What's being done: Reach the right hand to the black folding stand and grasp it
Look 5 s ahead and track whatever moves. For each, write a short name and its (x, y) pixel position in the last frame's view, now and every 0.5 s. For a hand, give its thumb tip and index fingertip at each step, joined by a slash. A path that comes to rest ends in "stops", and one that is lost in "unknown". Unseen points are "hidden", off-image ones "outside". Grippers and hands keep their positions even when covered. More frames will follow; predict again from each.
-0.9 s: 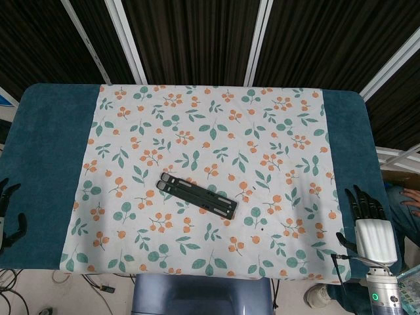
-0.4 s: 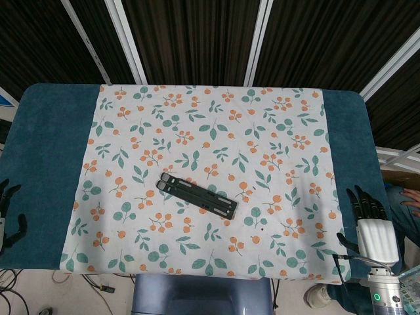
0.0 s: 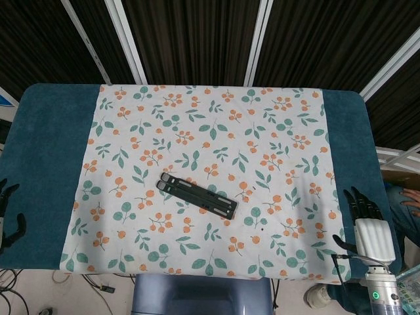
black folding stand: (197, 196) (197, 196) (197, 196) (197, 196) (197, 196) (197, 196) (197, 196) (196, 194) (196, 195) (201, 188) (203, 183)
right robot hand: (334, 236)/(345, 190) (304, 218)/(307, 172) (264, 210)/(261, 164) (236, 216)/(232, 170) (216, 216)/(212, 172) (207, 215)/(204, 174) (204, 213)/(202, 179) (203, 209)/(201, 184) (204, 209)/(202, 184) (209, 203)/(208, 178) (213, 199)/(212, 174)

